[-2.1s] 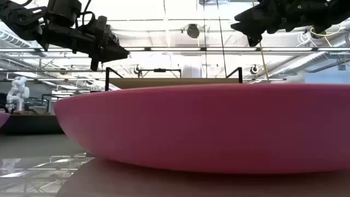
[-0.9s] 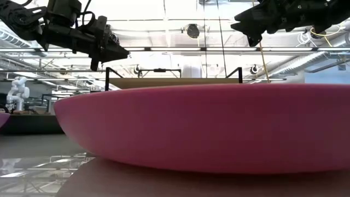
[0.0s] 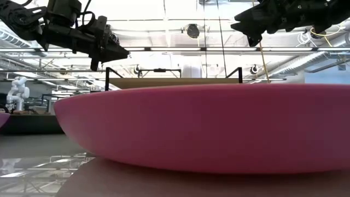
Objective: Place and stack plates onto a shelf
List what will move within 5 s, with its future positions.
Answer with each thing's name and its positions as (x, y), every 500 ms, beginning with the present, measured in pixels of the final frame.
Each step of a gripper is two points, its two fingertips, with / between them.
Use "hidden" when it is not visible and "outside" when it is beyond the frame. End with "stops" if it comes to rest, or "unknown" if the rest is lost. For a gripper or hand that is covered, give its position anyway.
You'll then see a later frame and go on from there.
robot's right gripper: (235, 18)/(231, 25) (235, 18)/(231, 25) (235, 18)/(231, 25) (235, 15)/(230, 22) outside outside outside (283, 50)/(278, 58) (309, 94)/(302, 100) (311, 112)/(305, 114) (314, 123)/(309, 124)

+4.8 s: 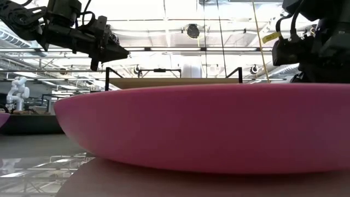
peach plate: hidden hidden hidden (294, 99) (274, 60) (256, 25) (239, 15) (211, 22) (203, 58) (205, 76) (205, 76)
robot's right gripper: (311, 115)/(307, 117) (317, 135)/(312, 135) (311, 126)/(310, 126) (303, 94)/(303, 94) (280, 19)/(280, 19) outside outside (215, 4)/(215, 4) (200, 60)/(200, 60) (205, 73)/(205, 73) (206, 74)/(206, 74)

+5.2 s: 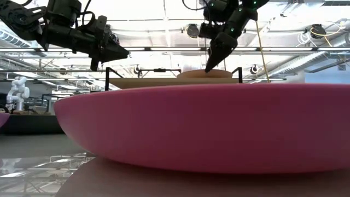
robot's left gripper: (128, 56)/(129, 53) outside outside outside outside (125, 26)/(124, 22) (121, 39)/(121, 35) (125, 41)/(125, 37) (99, 82)/(98, 76) (78, 121)/(79, 122) (74, 129)/(75, 130)
robot's right gripper: (206, 71)/(206, 71) (205, 30)/(205, 35) (205, 15)/(205, 21) (205, 15)/(205, 21) (205, 15)/(205, 21) (209, 16)/(207, 23) outside outside/(224, 0) outside stops

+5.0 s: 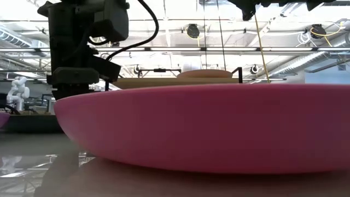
dark green plate: (69, 124) (105, 76) (142, 27) (173, 40) (203, 54) (203, 61) (202, 68) (201, 72) stops
robot's left gripper: (74, 129)/(75, 130) (83, 76)/(83, 76) (145, 13)/(145, 13) (188, 17)/(188, 17) (198, 55)/(198, 55) (199, 60)/(198, 61) (196, 59)/(195, 63) (183, 22)/(184, 22) outside outside outside
robot's right gripper: outside outside outside outside outside outside outside outside outside (250, 5)/(242, 17) (242, 18)/(234, 28)

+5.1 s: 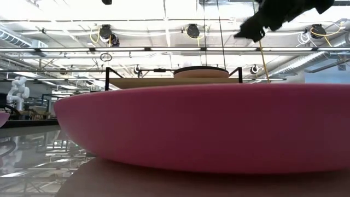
dark green plate: hidden hidden hidden hidden hidden hidden (257, 70) (243, 56) (219, 32) (210, 48) (203, 60)
robot's right gripper: (241, 27)/(234, 36) (258, 74)/(256, 78) (273, 105)/(273, 100) (269, 119)/(272, 114) (278, 129)/(280, 125) (270, 116)/(270, 115) (256, 74)/(256, 74) (242, 37)/(242, 37) (217, 21)/(217, 21) (201, 49)/(201, 49) (202, 53)/(202, 52)

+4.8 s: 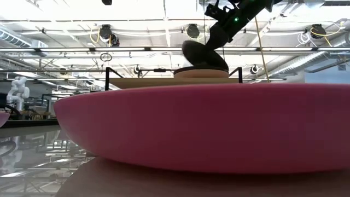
dark green plate: (205, 57) (201, 64) (201, 70) (201, 70) (201, 70) (201, 70) (201, 70) (201, 70) (203, 70) (203, 70) (207, 70)
purple plate: hidden hidden hidden hidden hidden hidden hidden hidden hidden (81, 120) (67, 107)
robot's left gripper: outside outside outside outside (121, 28)/(123, 19) (79, 74)/(83, 75) (79, 100)/(82, 104) (82, 114)/(82, 120) (83, 121)/(83, 127) (80, 126)/(80, 126) (75, 99)/(75, 99)
robot's right gripper: (203, 52)/(203, 52) (200, 53)/(201, 52) (199, 23)/(199, 26) outside outside outside outside outside outside stops

